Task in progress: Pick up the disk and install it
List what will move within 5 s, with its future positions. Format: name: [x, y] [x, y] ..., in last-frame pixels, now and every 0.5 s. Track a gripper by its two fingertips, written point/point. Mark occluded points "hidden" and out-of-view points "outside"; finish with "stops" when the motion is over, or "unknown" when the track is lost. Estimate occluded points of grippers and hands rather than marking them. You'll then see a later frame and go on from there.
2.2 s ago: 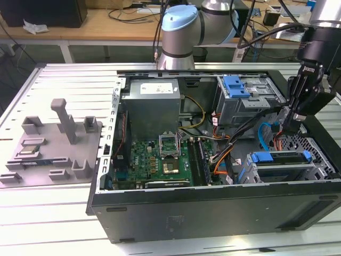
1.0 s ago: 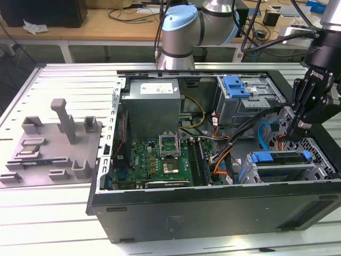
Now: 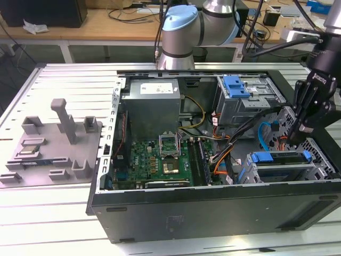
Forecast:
gripper: [296, 139]/[297, 141] [296, 140]/[297, 142] [296, 140]/[298, 142] [297, 141]/[298, 143] [296, 141]/[297, 144] [297, 142]/[298, 144] [297, 141]/[298, 144] [295, 139]/[296, 141] [297, 141]/[298, 143] [298, 143]/[299, 145] [298, 144]/[299, 147]

